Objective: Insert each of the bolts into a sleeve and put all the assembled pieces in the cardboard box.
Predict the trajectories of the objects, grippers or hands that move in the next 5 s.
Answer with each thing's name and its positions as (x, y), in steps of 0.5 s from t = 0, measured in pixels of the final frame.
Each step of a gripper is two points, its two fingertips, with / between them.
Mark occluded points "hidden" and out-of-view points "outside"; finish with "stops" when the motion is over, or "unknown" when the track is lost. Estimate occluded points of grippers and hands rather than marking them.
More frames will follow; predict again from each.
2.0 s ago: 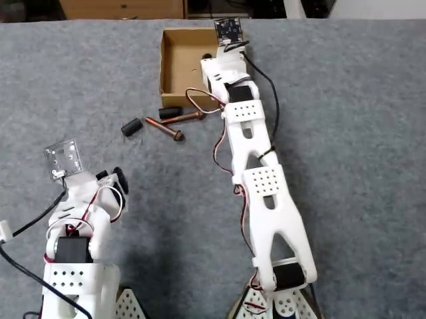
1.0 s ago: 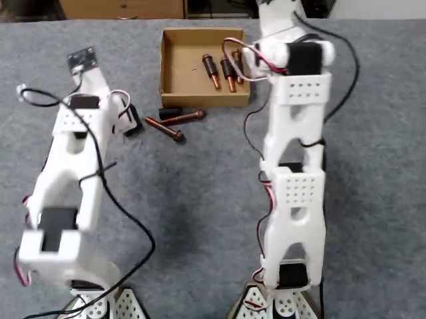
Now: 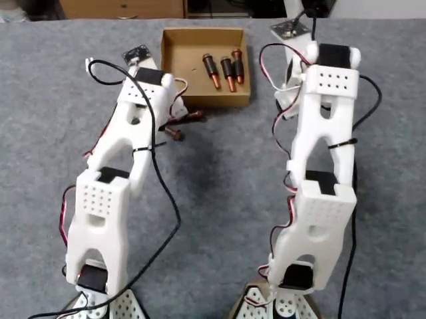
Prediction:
copper bolt: (164, 130) (163, 136) (154, 144) (144, 174) (133, 194) (128, 194) stops
left gripper: (158, 132)/(177, 126) (161, 141)/(175, 136) (157, 141)/(169, 140) (137, 179)/(145, 180) (115, 204)/(121, 206) (84, 203)/(91, 207) (38, 206)/(50, 209) (27, 207)/(41, 210) (17, 201)/(32, 203) (11, 203)/(26, 205) (7, 204)/(21, 206)
right gripper: (284, 117)/(298, 112) (286, 118)/(301, 112) (286, 118)/(301, 112) (286, 118)/(301, 112) (273, 115)/(288, 110) (201, 124)/(217, 116) (129, 134)/(148, 126) (121, 138)/(142, 130) (122, 138)/(142, 130) (135, 151)/(153, 142) (143, 158)/(159, 148)

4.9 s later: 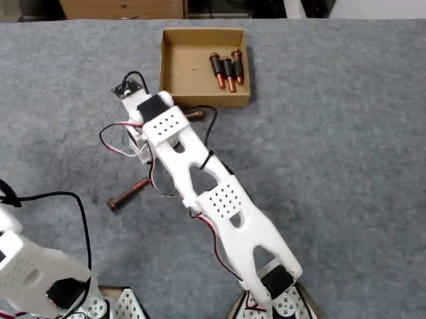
copper bolt: (128, 194) (128, 194) (128, 194) (128, 194) (128, 194) (128, 194) (128, 194) (128, 194) (128, 188) (126, 177) (125, 167)
black sleeve: hidden hidden hidden hidden hidden hidden (216, 136) (225, 137) (230, 138) stops
left gripper: (7, 204)/(21, 206) (7, 204)/(21, 206) (8, 203)/(22, 205) (9, 199)/(25, 200) (10, 192)/(28, 190) (10, 184)/(31, 180) (70, 194)/(98, 182) (104, 214)/(133, 203) (109, 212)/(134, 204) (109, 193)/(129, 187) (110, 173)/(124, 171)
right gripper: (146, 161)/(162, 152) (127, 144)/(144, 134) (129, 149)/(144, 140) (132, 151)/(145, 143) (138, 148)/(150, 141) (144, 146)/(156, 139) (187, 137)/(198, 132) (219, 141)/(231, 137) (224, 142)/(237, 138) stops

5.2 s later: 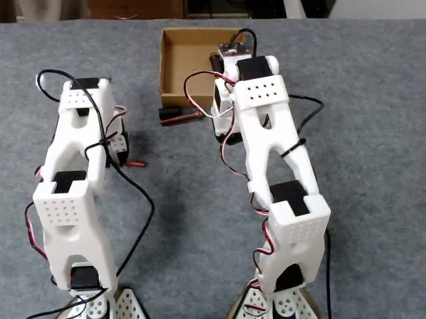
copper bolt: (124, 163) (124, 163) (124, 163) (124, 163) (122, 165) (116, 160) (108, 142) (107, 119) (120, 93) (123, 82) (137, 85)
black sleeve: (230, 138) (229, 133) (228, 132) (227, 131) (226, 127) (225, 120) hidden (242, 140) (227, 132) (193, 130) (186, 129)
left gripper: (110, 165)/(122, 165) (109, 170)/(122, 165) (106, 168)/(118, 159) (101, 162)/(114, 152) (106, 171)/(114, 161) (104, 158)/(112, 151) (100, 134)/(110, 130) (102, 104)/(114, 101) (113, 84)/(128, 82) (110, 72)/(127, 71) (120, 74)/(137, 71)
right gripper: (224, 142)/(237, 138) (222, 137)/(235, 133) (221, 135)/(234, 131) (220, 134)/(233, 130) (219, 130)/(232, 126) (219, 124)/(231, 120) (226, 128)/(239, 124) (236, 147)/(249, 140) (220, 142)/(234, 136) (186, 138)/(200, 131) (178, 136)/(194, 128)

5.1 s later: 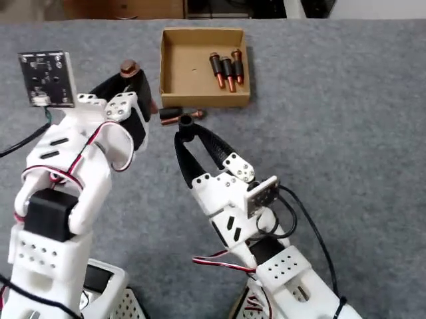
copper bolt: (140, 86) (176, 96) (177, 96) (188, 103) (182, 95) (181, 96) (183, 106) hidden hidden (228, 114) (231, 77)
black sleeve: (186, 128) (186, 130) (186, 134) (186, 134) (186, 134) (186, 134) (186, 134) hidden hidden (228, 114) (231, 76)
left gripper: (122, 75)/(140, 72) (161, 80)/(178, 82) (162, 78)/(180, 81) (176, 88)/(193, 92) (168, 80)/(185, 82) (166, 81)/(184, 83) (170, 92)/(187, 94) (167, 103)/(196, 108) (162, 115)/(206, 122) (116, 90)/(130, 90) (112, 120)/(123, 119)
right gripper: (178, 135)/(194, 127) (178, 138)/(194, 130) (178, 142)/(193, 134) (178, 142)/(193, 134) (178, 142)/(193, 134) (178, 142)/(193, 134) (178, 142)/(193, 134) (178, 142)/(193, 134) (178, 142)/(193, 134) (220, 116)/(236, 111) (223, 84)/(238, 78)

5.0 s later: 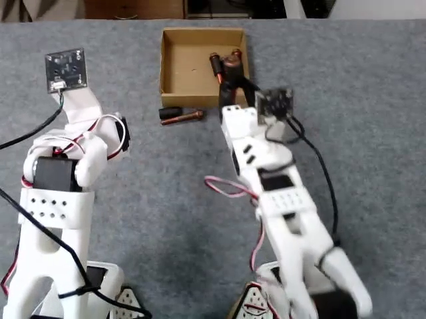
copper bolt: (231, 77) (223, 58) hidden hidden hidden hidden hidden (222, 53) stops
black sleeve: (231, 76) (223, 55) (221, 51) stops
left gripper: (112, 120)/(123, 119) (113, 129)/(125, 127) (114, 130)/(125, 129) (114, 130)/(126, 129) (114, 130)/(126, 129) (116, 130)/(128, 129) (116, 130)/(146, 127) (116, 130)/(147, 125) (130, 124)/(162, 122) (124, 119)/(154, 118) (101, 117)/(128, 114)
right gripper: (223, 84)/(238, 78) (215, 60)/(230, 57) (213, 53)/(228, 50) (213, 50)/(227, 48) (212, 47)/(227, 45) (210, 43)/(231, 42) (217, 50)/(238, 48) (244, 46)/(265, 44) (279, 25)/(302, 22) (264, 44)/(286, 40) (212, 92)/(232, 86)

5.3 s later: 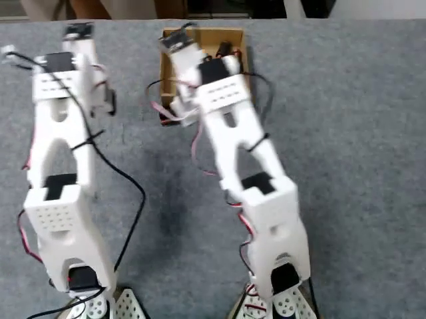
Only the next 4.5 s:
copper bolt: (183, 118) hidden hidden hidden (183, 121) (184, 125) (185, 128) (185, 128) (185, 128) hidden
black sleeve: (170, 113) hidden hidden hidden hidden hidden hidden hidden (261, 158) (260, 160)
left gripper: (88, 115)/(113, 112) (39, 141)/(61, 135) (37, 141)/(58, 136) (37, 143)/(57, 139) (28, 138)/(49, 132) (25, 132)/(46, 126) (58, 125)/(79, 124) (110, 116)/(130, 122) (162, 107)/(182, 119) (181, 119)/(199, 130)
right gripper: (182, 121)/(200, 114) (160, 124)/(179, 115) (160, 120)/(180, 113) (160, 119)/(180, 112) (164, 118)/(179, 112) (168, 119)/(182, 113) (188, 127)/(201, 123) (218, 140)/(231, 139) (248, 152)/(262, 154) (253, 157)/(267, 160)

